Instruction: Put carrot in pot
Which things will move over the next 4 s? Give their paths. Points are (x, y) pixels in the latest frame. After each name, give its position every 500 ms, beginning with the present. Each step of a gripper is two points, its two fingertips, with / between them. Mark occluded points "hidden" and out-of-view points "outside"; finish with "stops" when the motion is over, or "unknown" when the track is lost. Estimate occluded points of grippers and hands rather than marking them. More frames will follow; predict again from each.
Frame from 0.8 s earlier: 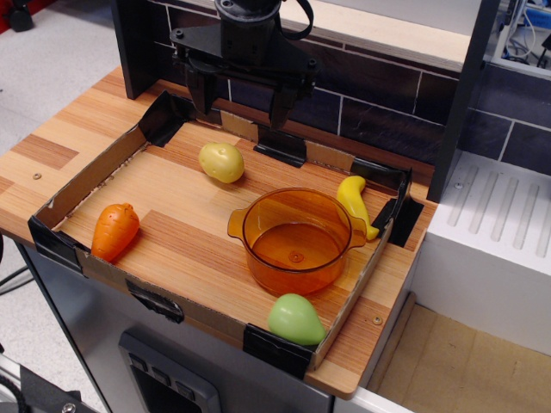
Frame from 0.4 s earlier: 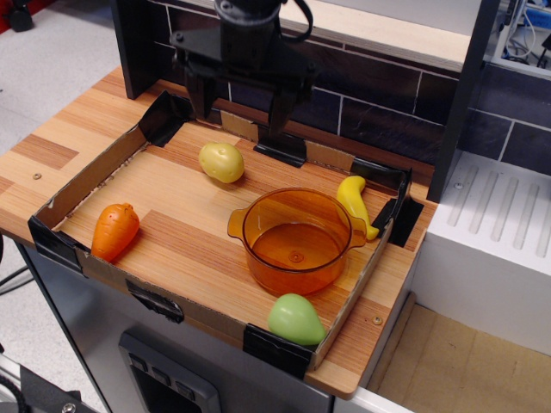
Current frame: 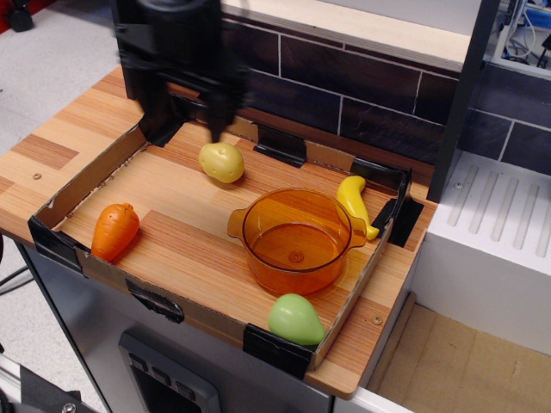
orange toy carrot: (114, 231) (114, 231) (114, 231) (114, 231) (116, 232) (140, 183) (242, 177) (295, 214) (301, 236)
black robot gripper: (150, 119)/(215, 141) (107, 162)/(162, 194) (83, 197)/(132, 232) (90, 214)/(135, 244) (98, 225)/(137, 249) (120, 177)/(164, 194) (215, 172)/(268, 188) (265, 193)/(325, 210) (262, 197)/(330, 217)

